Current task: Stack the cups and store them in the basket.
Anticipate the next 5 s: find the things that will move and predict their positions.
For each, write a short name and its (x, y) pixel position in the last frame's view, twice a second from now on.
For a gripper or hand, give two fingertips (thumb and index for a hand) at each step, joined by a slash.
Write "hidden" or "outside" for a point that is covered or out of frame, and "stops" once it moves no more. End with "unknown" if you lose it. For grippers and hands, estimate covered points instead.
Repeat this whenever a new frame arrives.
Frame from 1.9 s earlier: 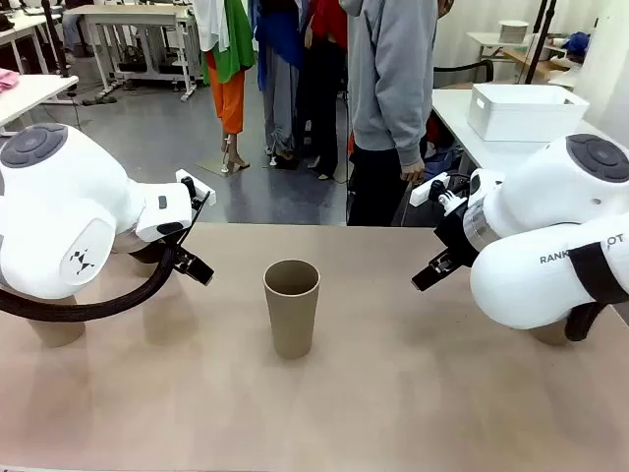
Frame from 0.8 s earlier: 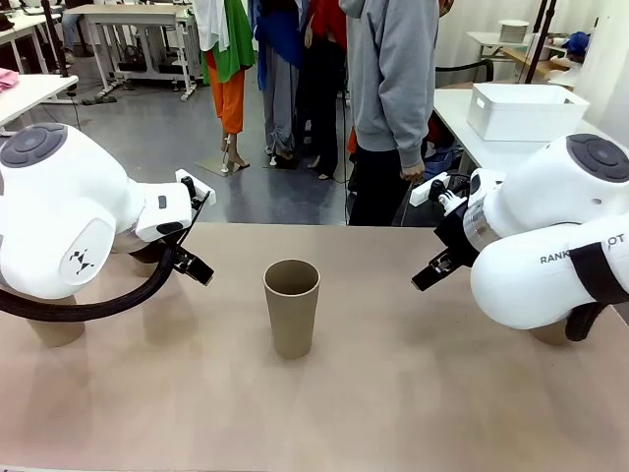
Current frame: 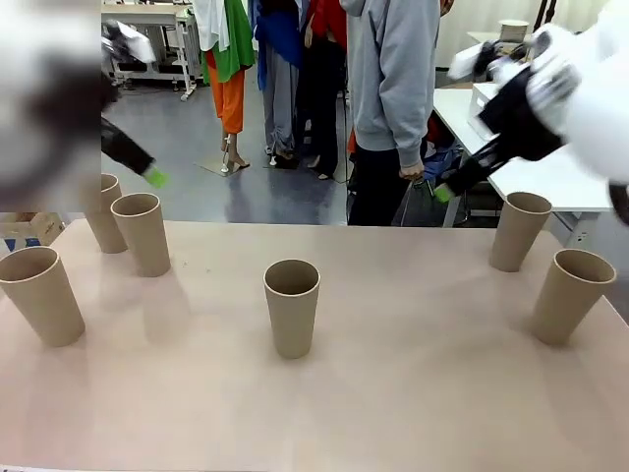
hand on the left: (421, 178)/(415, 180) (421, 178)/(415, 180) (421, 178)/(415, 180) (421, 177)/(415, 179) (421, 177)/(415, 179) (421, 177)/(415, 179) (420, 178)/(414, 180) (420, 178)/(414, 180) (413, 173)/(406, 175) (367, 177)/(360, 178) (299, 207)/(292, 207)
hand on the right: outside outside outside outside outside outside outside outside outside (403, 157)/(406, 155) (391, 192)/(396, 189)
robot's left gripper: (157, 182)/(131, 161) outside/(7, 157) outside outside outside stops
robot's right gripper: (480, 171)/(446, 194) (598, 169)/(592, 195) outside outside outside stops

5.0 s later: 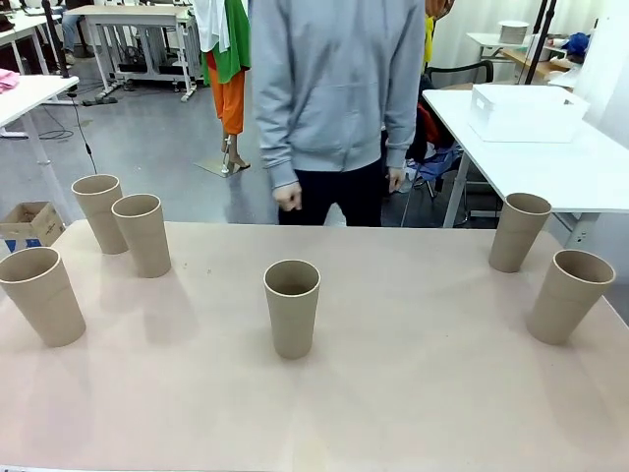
hand on the left: (299, 207)/(292, 207) (230, 219)/(223, 218) (236, 219)/(229, 219) (237, 221)/(230, 220) (236, 223)/(229, 222) (234, 221)/(227, 220) (243, 220)/(236, 219) stops
hand on the right: (391, 192)/(396, 189) (358, 209)/(364, 207) (351, 213)/(357, 211) (352, 213)/(357, 211) (358, 211)/(362, 209) (353, 216)/(359, 214) stops

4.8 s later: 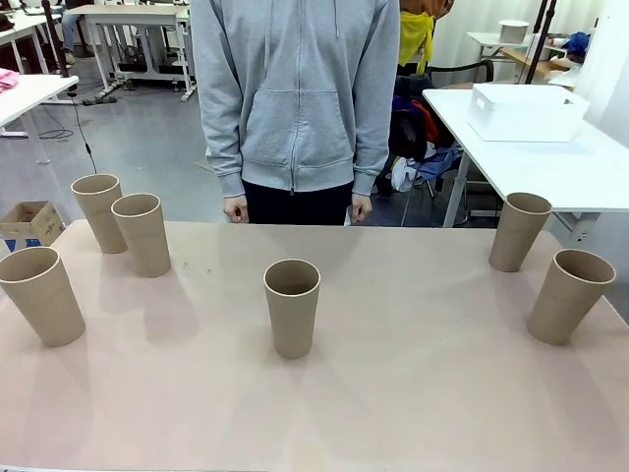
robot's left gripper: outside outside outside outside outside outside/(8, 260) outside/(13, 263) outside/(22, 260) (5, 296)/(32, 264) (16, 299)/(42, 268) (17, 300)/(43, 270)
robot's right gripper: outside outside outside (625, 275)/outside (602, 260)/(624, 295) (600, 263)/(621, 297) (601, 263)/(621, 296) (594, 258)/(614, 291) (576, 272)/(597, 304) (567, 278)/(591, 309) (561, 279)/(588, 310)

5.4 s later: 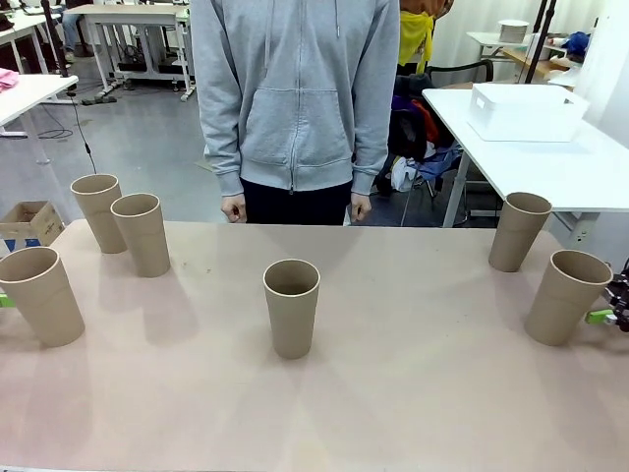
robot's left gripper: (19, 301)/(45, 271) (21, 301)/(48, 271) (19, 308)/(52, 277) (21, 313)/(56, 280) (24, 329)/(61, 294) (28, 328)/(62, 291) (33, 334)/(66, 297) (33, 334)/(67, 299) (35, 330)/(68, 296) (34, 325)/(67, 292) (35, 322)/(67, 289)
robot's right gripper: (558, 286)/(587, 318) (557, 290)/(587, 322) (558, 291)/(587, 323) (555, 293)/(584, 325) (552, 295)/(581, 327) (548, 295)/(576, 328) (547, 299)/(575, 331) (548, 298)/(576, 329) (550, 290)/(578, 320) (547, 294)/(578, 324) (540, 295)/(571, 325)

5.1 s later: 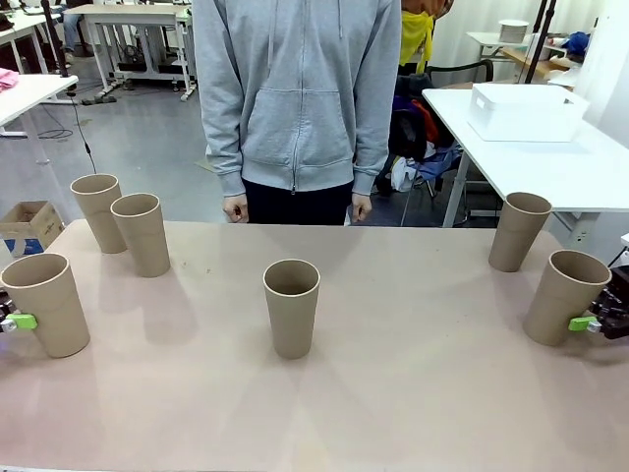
tall tan cup: (47, 304) (49, 305) (50, 306) (53, 306) (53, 309) (53, 309) (49, 302) (49, 290) (51, 235) (92, 231) (105, 220)
tall tan cup: (565, 297) (566, 297) (565, 299) (563, 299) (563, 300) (563, 301) (563, 301) (563, 294) (562, 256) (532, 227) (503, 211)
robot's left gripper: (36, 322)/(68, 289) (42, 323)/(74, 290) (48, 327)/(80, 292) (56, 336)/(87, 300) (59, 342)/(89, 305) (71, 336)/(90, 313) (62, 330)/(86, 297) (64, 322)/(87, 291) (69, 255)/(88, 223) (115, 269)/(132, 235) (130, 253)/(147, 220)
robot's right gripper: (539, 295)/(571, 325) (538, 295)/(570, 324) (535, 296)/(567, 326) (531, 297)/(563, 327) (533, 295)/(562, 322) (534, 300)/(550, 316) (532, 295)/(560, 323) (533, 289)/(559, 317) (533, 241)/(550, 273) (502, 219)/(509, 246) (481, 202)/(481, 224)

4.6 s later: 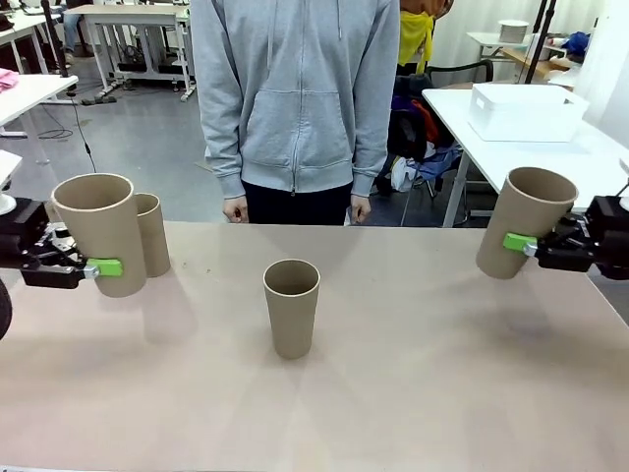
tall tan cup: (102, 233) (105, 216) (102, 219) (104, 226) (107, 232) (109, 236) stops
tall tan cup: (525, 222) (497, 208) (477, 208) (481, 224) (487, 233) (491, 240) stops
hand on the left: (246, 220)/(239, 219) (246, 220)/(239, 219) (245, 221)/(238, 220) (245, 221)/(238, 220) (245, 221)/(238, 220) (246, 221)/(239, 220) (245, 221)/(238, 220) (245, 221)/(238, 220) (221, 217)/(198, 212) (198, 212)/(158, 203) (179, 208)/(126, 197)
hand on the right: (354, 220)/(360, 218) (354, 220)/(360, 218) (354, 221)/(360, 219) (354, 221)/(360, 219) (354, 221)/(360, 219) (355, 221)/(361, 219) (354, 221)/(360, 219) (354, 221)/(360, 219) (402, 212)/(432, 211) (451, 204)/(504, 202) (489, 197)/(562, 196)
robot's left gripper: (123, 267)/(139, 234) (129, 251)/(146, 218) (125, 253)/(144, 220) (127, 260)/(146, 227) (129, 268)/(149, 233) (132, 271)/(151, 237) stops
robot's right gripper: (498, 213)/(503, 239) (474, 200)/(474, 223) (455, 201)/(453, 222) (460, 217)/(457, 237) (465, 234)/(467, 255) stops

